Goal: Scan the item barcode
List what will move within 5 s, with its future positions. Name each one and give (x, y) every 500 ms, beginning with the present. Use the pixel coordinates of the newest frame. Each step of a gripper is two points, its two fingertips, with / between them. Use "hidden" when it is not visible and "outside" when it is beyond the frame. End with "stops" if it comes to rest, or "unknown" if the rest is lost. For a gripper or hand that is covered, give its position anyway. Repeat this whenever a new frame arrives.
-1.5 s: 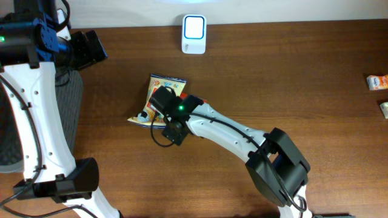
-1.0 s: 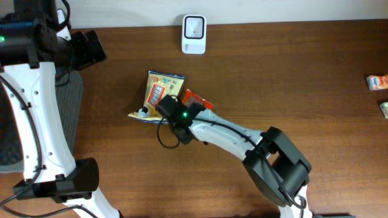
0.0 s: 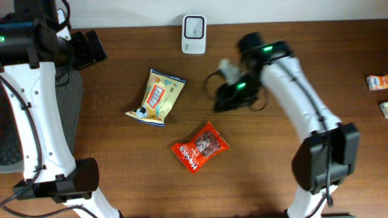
red candy packet: (200, 147) (214, 137) (228, 127) (238, 124) (239, 124) (238, 123) (235, 122) (279, 81) (244, 98) (234, 106) (221, 111)
robot's right gripper: (215, 111)/(229, 108) (171, 162)/(191, 140) (195, 145)/(206, 137) (216, 107)/(216, 107) (247, 117)/(273, 117) (243, 121)/(261, 123) (250, 124)/(250, 124) (290, 81)/(290, 81) (238, 102)/(240, 101) (234, 93)/(256, 93) (224, 108)/(228, 109)

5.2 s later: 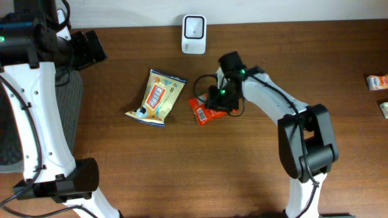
red candy packet: (212, 108) (212, 106) (214, 104) (215, 101) (217, 99) (229, 101) (241, 103) (241, 101) (237, 99) (217, 64) (192, 28)
robot's right gripper: (207, 107)/(214, 108) (209, 104)/(223, 105) (228, 95)/(254, 101) (218, 96)/(240, 106) (224, 94)/(225, 94) (279, 78)/(279, 78) (209, 103)/(225, 100) (235, 96)/(261, 86) (234, 110)/(244, 104) (219, 42)/(219, 42) (195, 24)/(195, 24)

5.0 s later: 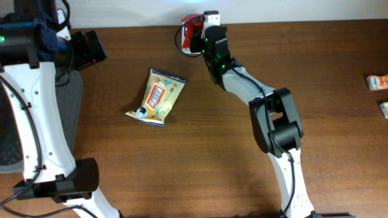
red candy packet: (193, 31) (288, 49) (366, 79) (376, 103) stops
yellow wipes pack: (158, 98) (158, 98) (158, 98) (158, 98) (162, 98) (177, 99) (192, 99) (202, 98) (206, 103) (213, 108) (228, 104)
robot's right gripper: (195, 27)/(195, 27) (249, 2)/(249, 2) (385, 74)/(386, 75) (337, 65)/(356, 83) (198, 80)/(210, 78) (149, 131)/(164, 110) (189, 123)/(189, 123) (238, 99)/(259, 94) (200, 86)/(207, 87) (214, 106)/(228, 103) (214, 127)/(232, 122)

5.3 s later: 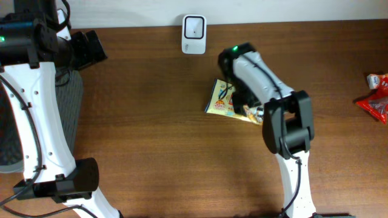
yellow wipes pack: (238, 102) (238, 102) (226, 96) (204, 109) (202, 110) (208, 105) (255, 82) (249, 81) (213, 96) (210, 99) (208, 105)
robot's right gripper: (247, 118)/(267, 111) (236, 107)/(247, 107) (222, 102)/(236, 102) (194, 116)/(210, 114) (219, 100)/(245, 98) (220, 112)/(220, 112) (264, 72)/(264, 72) (283, 64)/(283, 64) (181, 87)/(197, 85) (214, 79)/(214, 79) (198, 105)/(204, 106)

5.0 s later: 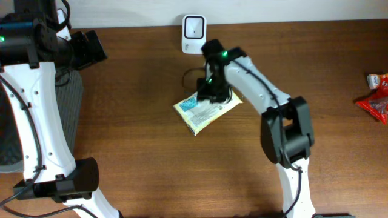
yellow wipes pack: (208, 105) (208, 105) (209, 105) (213, 103) (232, 94) (230, 97) (228, 99) (228, 99) (215, 90) (201, 75) (199, 73)
robot's right gripper: (198, 103)/(208, 104) (212, 110)/(237, 115) (195, 113)/(221, 102) (187, 119)/(209, 105) (211, 104)/(211, 103) (185, 79)/(185, 79) (251, 89)/(264, 93) (220, 102)/(231, 84) (227, 104)/(230, 98) (198, 54)/(198, 54) (204, 79)/(226, 74)

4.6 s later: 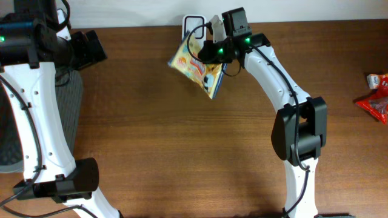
yellow wipes pack: (198, 65) (200, 76) (190, 84) (175, 78) (184, 57) (208, 32) (258, 48) (311, 69) (350, 85) stops
robot's right gripper: (198, 56)/(198, 56) (201, 79)/(221, 65) (206, 88)/(208, 86) (169, 82)/(169, 82) (168, 76)/(169, 76) (207, 34)/(208, 34) (213, 50)/(213, 50) (370, 75)/(376, 81) (387, 66)/outside (285, 140)/(320, 152) (274, 151)/(307, 160)

